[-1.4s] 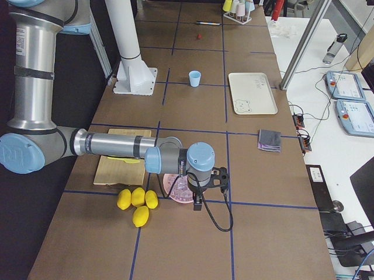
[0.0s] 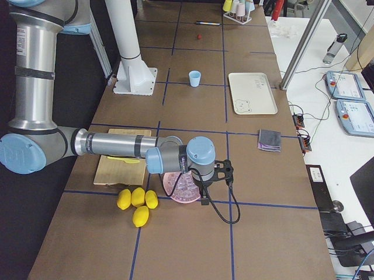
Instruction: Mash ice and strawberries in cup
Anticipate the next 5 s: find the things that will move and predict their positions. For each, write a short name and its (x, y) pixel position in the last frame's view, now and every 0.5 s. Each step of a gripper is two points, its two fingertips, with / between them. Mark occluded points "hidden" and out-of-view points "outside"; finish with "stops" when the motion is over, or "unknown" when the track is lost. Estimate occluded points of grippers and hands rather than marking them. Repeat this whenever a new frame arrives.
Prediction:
clear ice cube: (192, 195) (192, 195) (192, 195) (192, 195) (192, 195) (192, 195) (192, 195) (192, 195) (192, 195) (193, 193) (198, 179)
robot's right gripper: (203, 180)/(205, 200) (203, 175)/(206, 195) (195, 174)/(200, 192) (190, 177)/(194, 194) (188, 180)/(192, 195) (188, 182)/(191, 196) (188, 182)/(191, 195) (188, 182)/(191, 194) (188, 183)/(191, 193) (189, 185)/(190, 190) (192, 182)/(193, 187)

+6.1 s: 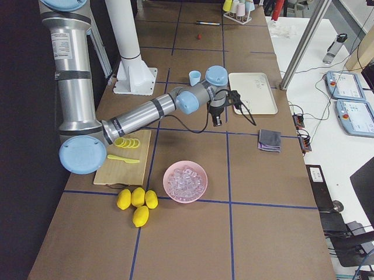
clear ice cube: (217, 125) (212, 95) (206, 86) (200, 79) (195, 73) hidden hidden hidden hidden hidden hidden
robot's right gripper: (215, 122)/(215, 126) (211, 92)/(211, 94) (200, 76)/(201, 79) (196, 72)/(196, 74) (194, 71)/(194, 74) (194, 66)/(194, 74) (204, 70)/(205, 81) (205, 96)/(210, 107) (196, 132)/(204, 145) (185, 162)/(195, 176) (185, 171)/(192, 186)

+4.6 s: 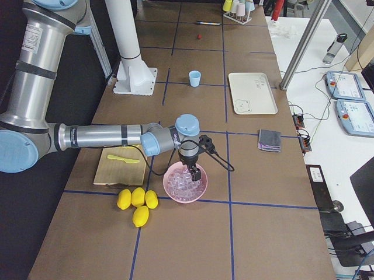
clear ice cube: (190, 184) (190, 184) (190, 184) (190, 184) (190, 182) (193, 174) (202, 151) (211, 127) (209, 102) (204, 78) (199, 72)
robot's right gripper: (185, 165)/(194, 179) (185, 172)/(192, 186) (183, 172)/(188, 184) (183, 175)/(188, 185) (184, 176)/(188, 184) (186, 177)/(188, 180) (194, 163)/(196, 167) (207, 129)/(209, 132) (207, 95)/(207, 98) (201, 75)/(201, 77) (197, 67)/(197, 69)

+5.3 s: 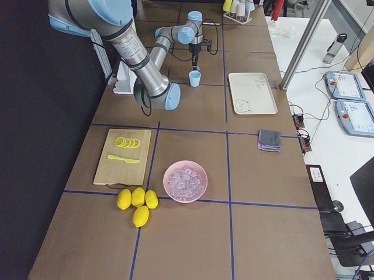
robot's right gripper: (195, 68)/(195, 70) (194, 69)/(194, 72) (194, 65)/(193, 72) (199, 70)/(199, 79) (203, 94)/(206, 105) (199, 123)/(205, 137) (188, 158)/(194, 175) (183, 174)/(187, 191) (181, 175)/(184, 190) (180, 177)/(183, 191) (179, 180)/(182, 191)

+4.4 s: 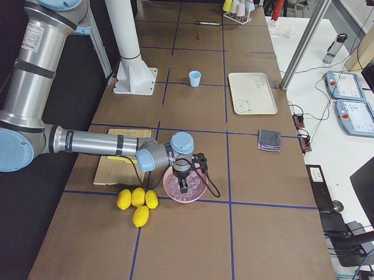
clear ice cube: (184, 191) (184, 190) (184, 189) (192, 181) (205, 157) (214, 120) (214, 95) (205, 84) (195, 73) hidden hidden
robot's right gripper: (180, 177)/(183, 191) (179, 179)/(182, 191) (180, 184)/(181, 188) (187, 179)/(188, 183) (204, 155)/(205, 159) (214, 118)/(215, 122) (212, 87)/(213, 90) (202, 72)/(202, 74) (195, 71)/(195, 73) (194, 71)/(193, 74) (194, 66)/(193, 75)

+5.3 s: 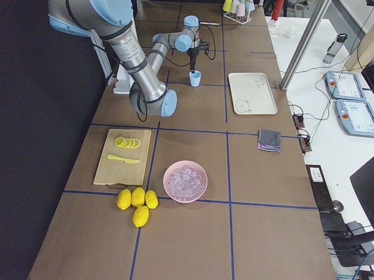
robot's left gripper: outside outside outside outside outside/(214, 3) (215, 7)/(212, 11) (207, 18)/(205, 23) (203, 28)/(201, 33) (202, 31)/(200, 37) (200, 34)/(198, 39) (199, 36)/(198, 39)
robot's right gripper: (194, 64)/(193, 73) (197, 63)/(195, 72) (212, 76)/(213, 87) (223, 107)/(228, 119) (216, 152)/(224, 168) (191, 189)/(197, 211) (186, 194)/(191, 216) stops

